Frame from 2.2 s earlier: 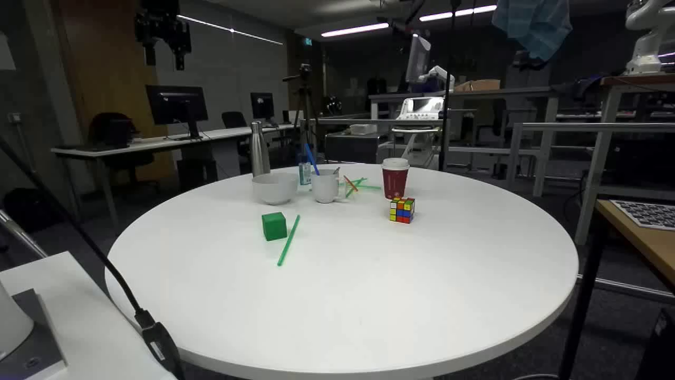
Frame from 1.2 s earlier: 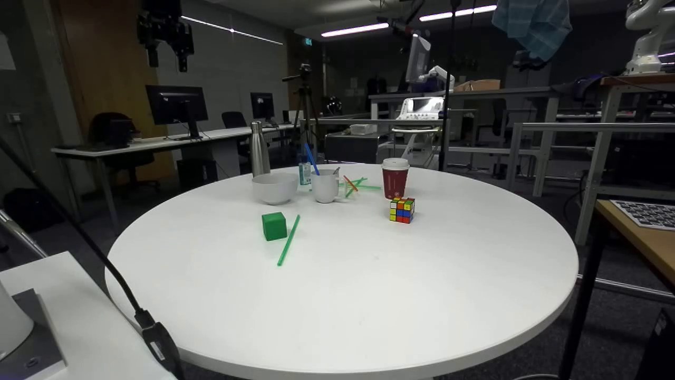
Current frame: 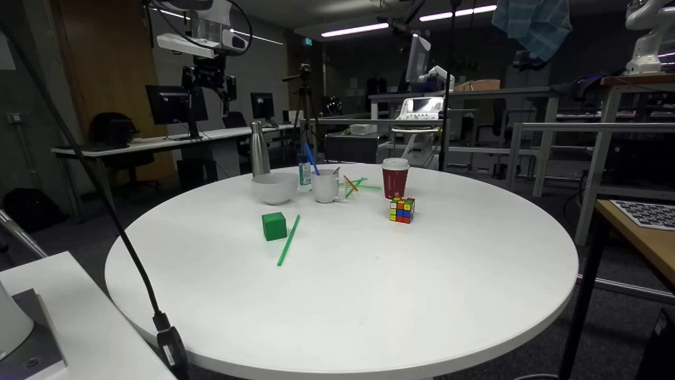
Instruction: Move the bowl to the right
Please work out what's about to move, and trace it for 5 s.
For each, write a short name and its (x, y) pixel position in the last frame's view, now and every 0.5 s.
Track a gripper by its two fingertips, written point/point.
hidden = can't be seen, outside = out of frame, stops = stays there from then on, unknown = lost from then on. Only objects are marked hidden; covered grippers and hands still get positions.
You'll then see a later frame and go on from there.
gripper: (225, 116)/(197, 109) (242, 130)/(215, 124) (253, 140)/(226, 137) (263, 142)/(237, 139) (276, 148)/(251, 145) (288, 160)/(262, 156) (294, 168)/(268, 163) (299, 172)/(275, 168) (302, 178)/(277, 173) (300, 183)/(276, 178) (300, 187)/(275, 182)

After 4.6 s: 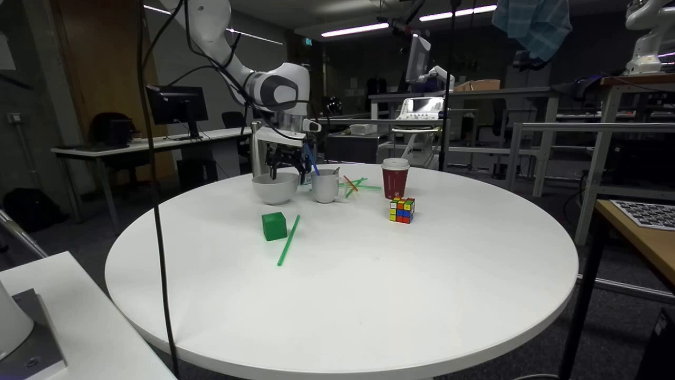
white bowl: (275, 188) (275, 188) (274, 188) (268, 189) (266, 190) (266, 190) (264, 180) (262, 165) (253, 154) (246, 153) (247, 156)
gripper: (300, 185)/(276, 179) (300, 187)/(275, 182) (296, 189)/(278, 185) (290, 189)/(286, 188) (289, 189)/(287, 189) (289, 189)/(287, 189) (289, 182)/(287, 181) (287, 161)/(284, 161) (278, 149)/(276, 149) (270, 147)/(268, 147) (272, 151)/(270, 151)

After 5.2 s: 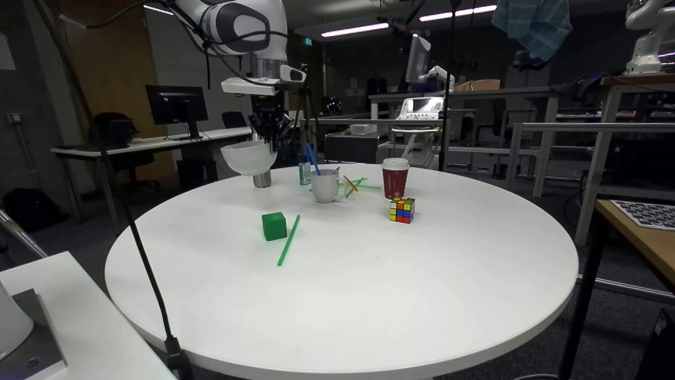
white bowl: (249, 157) (259, 162) (268, 163) (275, 164) (282, 167) (292, 171) (304, 173) (313, 175) (321, 177) (325, 180) (321, 184)
gripper: (274, 153)/(272, 153) (283, 157)/(281, 157) (291, 159)/(288, 158) (298, 161)/(296, 160) (303, 166)/(300, 165) (309, 171)/(307, 170) (322, 173)/(320, 172) (331, 175)/(329, 174) (336, 178)/(334, 176) (339, 181)/(337, 180) (335, 188)/(333, 186)

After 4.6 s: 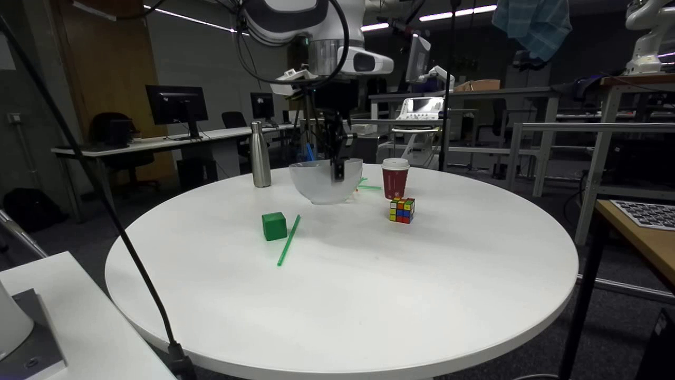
white bowl: (326, 180) (320, 185) (314, 189) (312, 201) (311, 215) (309, 225) stops
gripper: (339, 183)/(337, 182) (333, 189)/(332, 187) (326, 192)/(325, 191) (321, 206)/(320, 204) (319, 224)/(318, 222) (315, 238)/(314, 236) (314, 240)/(313, 236) (316, 243)/(311, 225) (323, 227)/(314, 205) (331, 155)/(315, 141) (314, 86)/(297, 80)

